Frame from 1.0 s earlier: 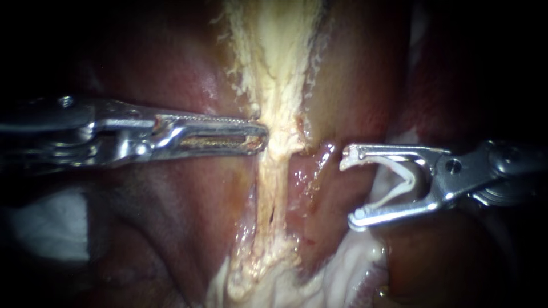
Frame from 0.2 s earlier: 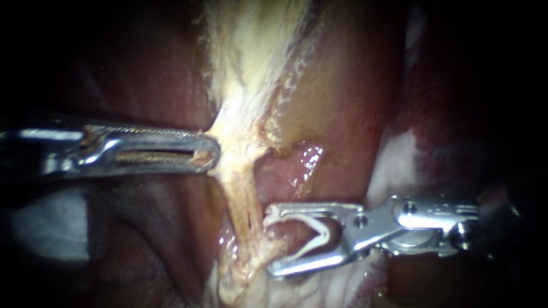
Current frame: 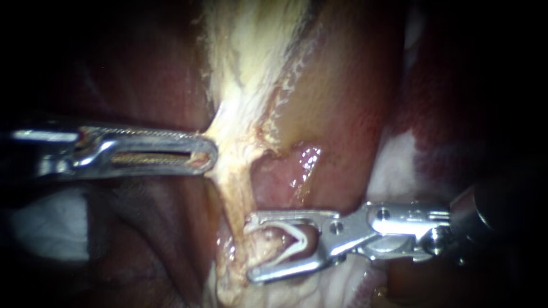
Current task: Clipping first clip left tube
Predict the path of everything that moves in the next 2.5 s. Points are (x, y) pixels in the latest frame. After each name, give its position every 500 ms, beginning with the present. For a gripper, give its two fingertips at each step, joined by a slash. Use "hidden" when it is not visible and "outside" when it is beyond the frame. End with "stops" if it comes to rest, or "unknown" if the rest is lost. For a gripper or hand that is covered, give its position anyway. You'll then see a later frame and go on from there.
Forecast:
white surgical clip: (279, 243) (265, 238) (259, 235) (244, 250) (237, 260) (237, 259)
left gripper: (213, 151)/(215, 160) (215, 157)/(217, 165) (218, 160)/(219, 169) stops
right gripper: (247, 218)/(250, 276) (235, 215)/(235, 270) (230, 209)/(233, 265) (212, 226)/(219, 283) (205, 241)/(211, 294) (206, 253)/(208, 277)

